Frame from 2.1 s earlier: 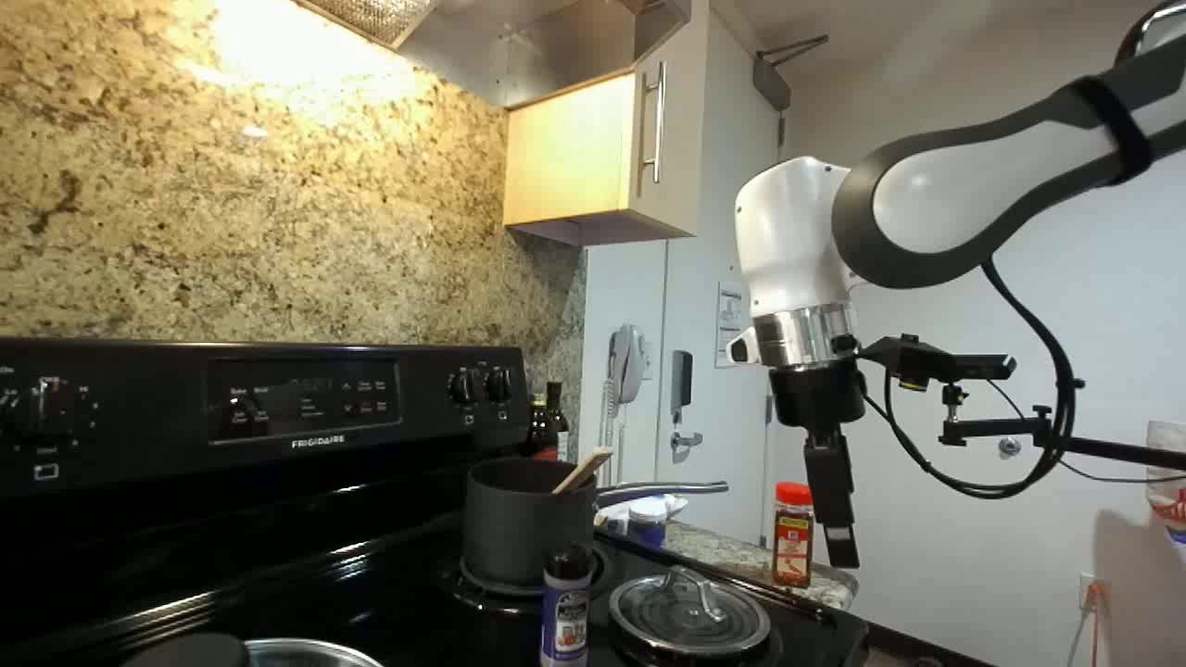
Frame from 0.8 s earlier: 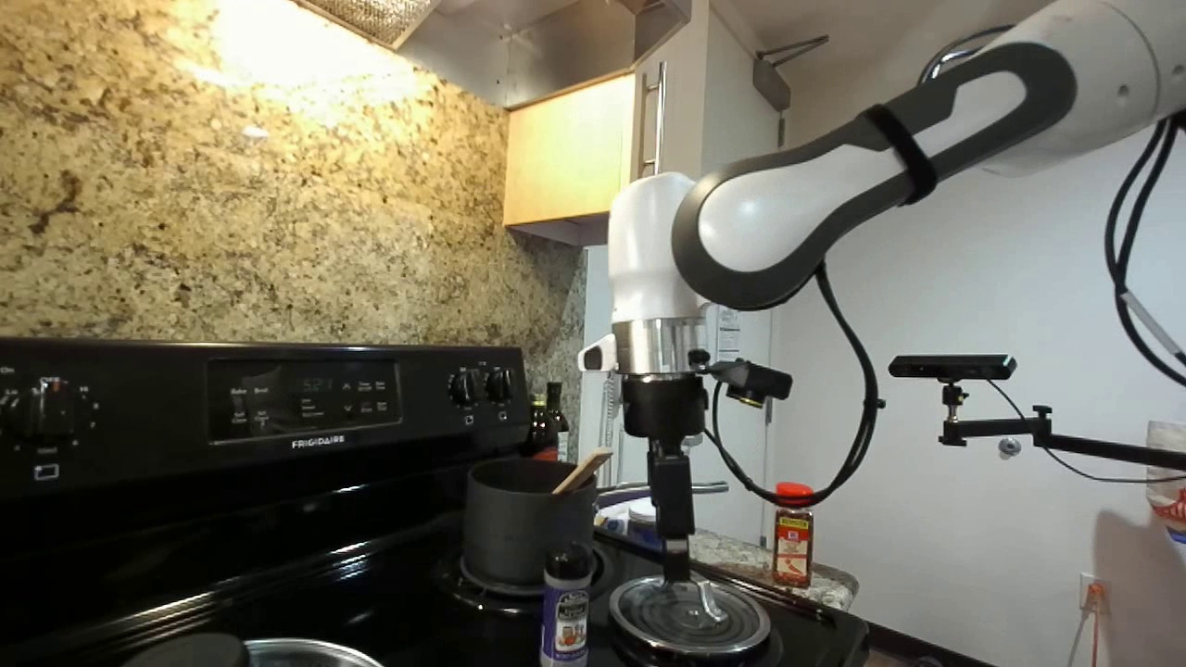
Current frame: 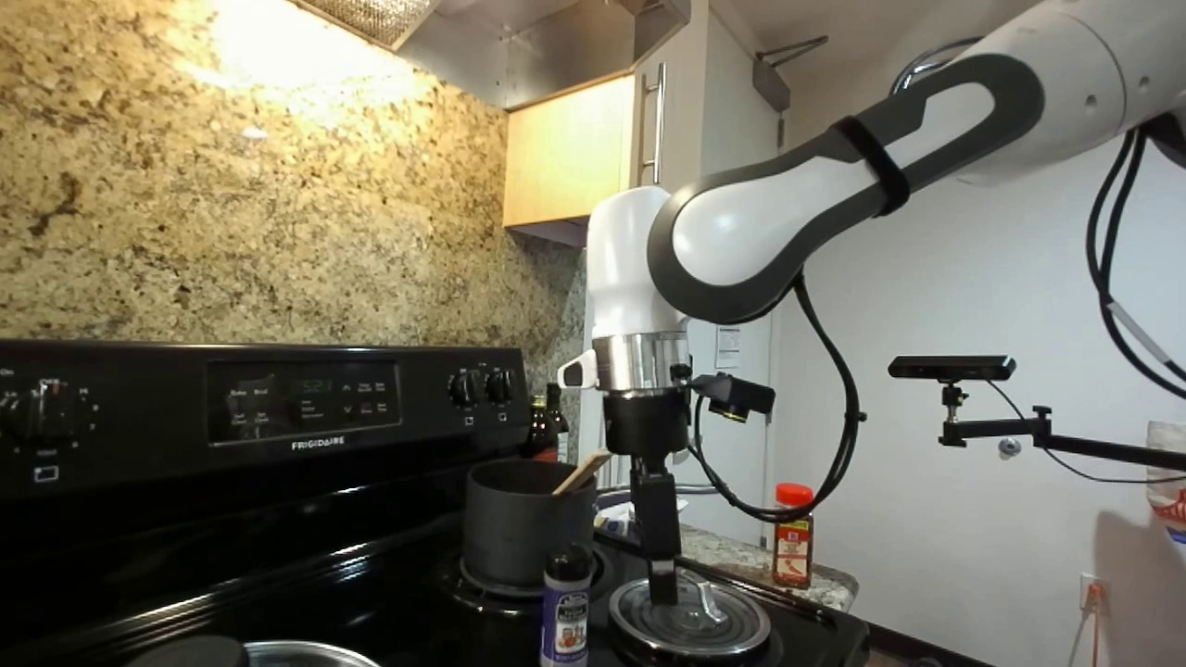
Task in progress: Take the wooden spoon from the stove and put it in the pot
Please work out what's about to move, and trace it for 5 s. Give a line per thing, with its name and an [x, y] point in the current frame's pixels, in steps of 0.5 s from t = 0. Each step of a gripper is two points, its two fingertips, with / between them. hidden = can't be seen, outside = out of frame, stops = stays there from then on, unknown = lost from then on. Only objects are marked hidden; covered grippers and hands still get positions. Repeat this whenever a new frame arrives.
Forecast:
long wooden spoon: hidden hidden hidden hidden hidden hidden hidden hidden hidden [415, 652] [457, 547]
gripper: [655, 556]/[664, 597] [645, 642]/outside outside outside outside outside outside outside outside [564, 654]/outside [568, 585]/[564, 605]

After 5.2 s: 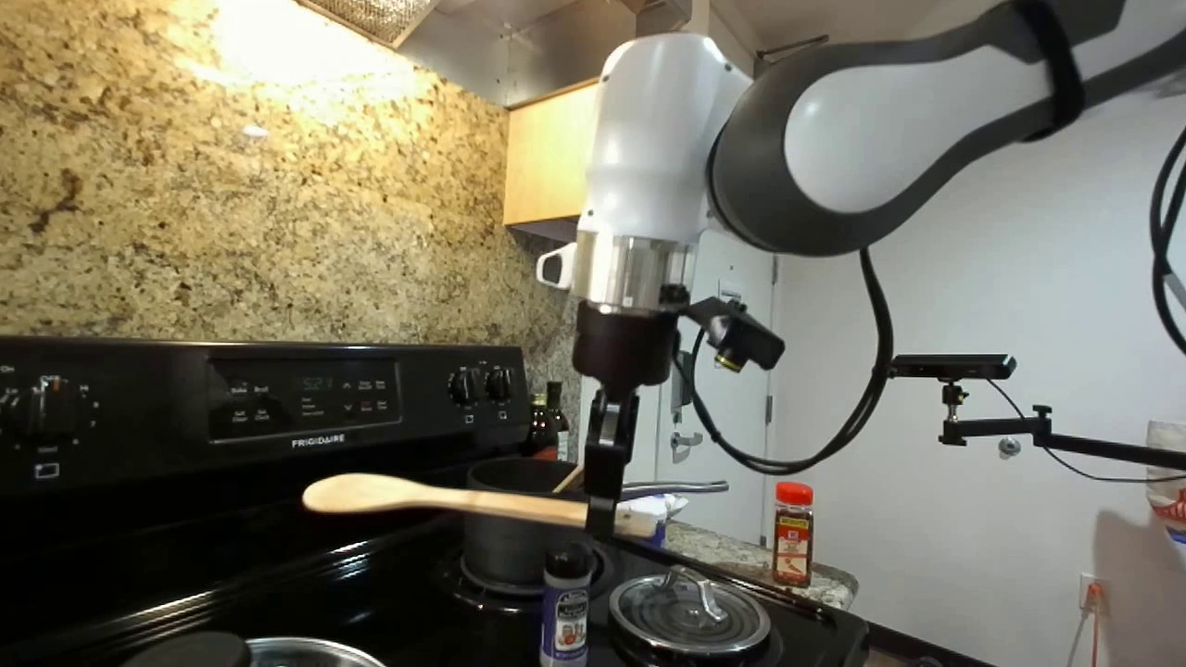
long wooden spoon: [474, 502] [571, 418] [604, 418] [654, 410] [669, 408] [670, 414] [652, 441] [634, 439] [639, 415] [629, 417] [621, 418]
gripper: [603, 514]/[599, 531] [688, 430]/[686, 442] [715, 429]/[712, 440] [759, 411]/[753, 416] [761, 411]/[754, 416] [763, 412]/[754, 415] [738, 435]/[726, 435] [713, 432]/[700, 433] [712, 407]/[698, 408] [706, 383]/[692, 385] [687, 383]/[673, 387]

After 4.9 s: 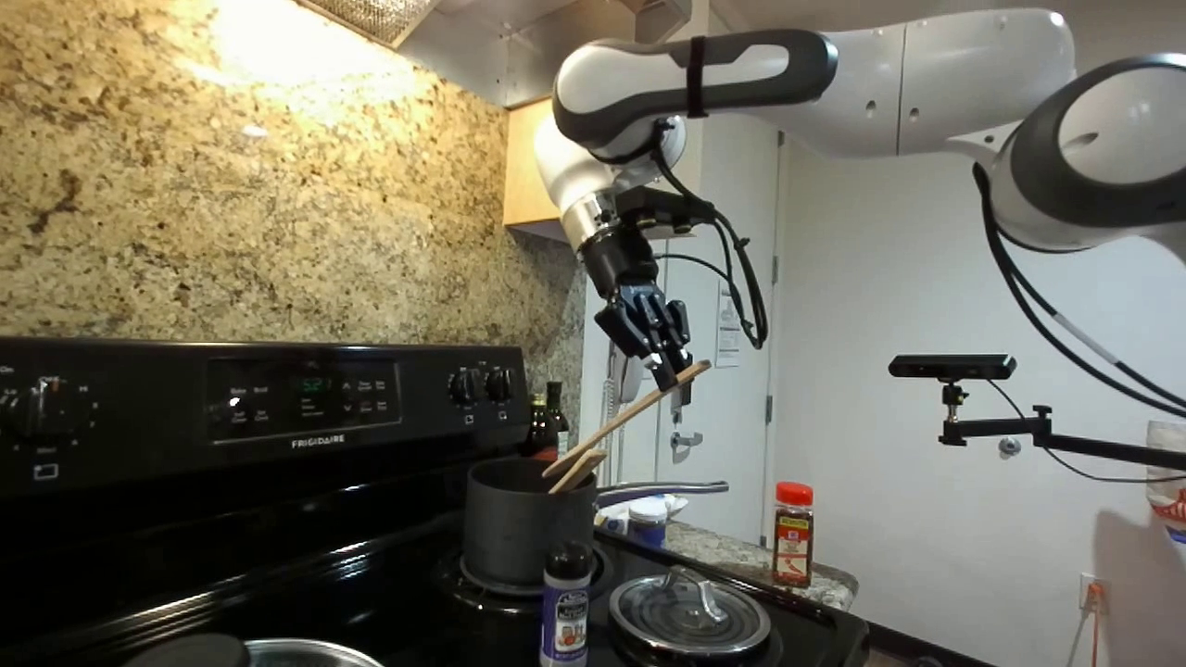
long wooden spoon: [621, 419] [617, 413] [608, 414] [602, 425] [591, 456] [578, 480] [562, 491] [552, 495] stops
gripper: [686, 385]/[672, 389] [674, 378]/[659, 382] [669, 380]/[655, 384] [659, 389]/[645, 393] [650, 430]/[635, 433] [640, 448]/[625, 452] [648, 447]/[612, 455] [634, 429]/[582, 436] [618, 386]/[567, 382] [689, 381]/[641, 375] [759, 388]/[718, 381]

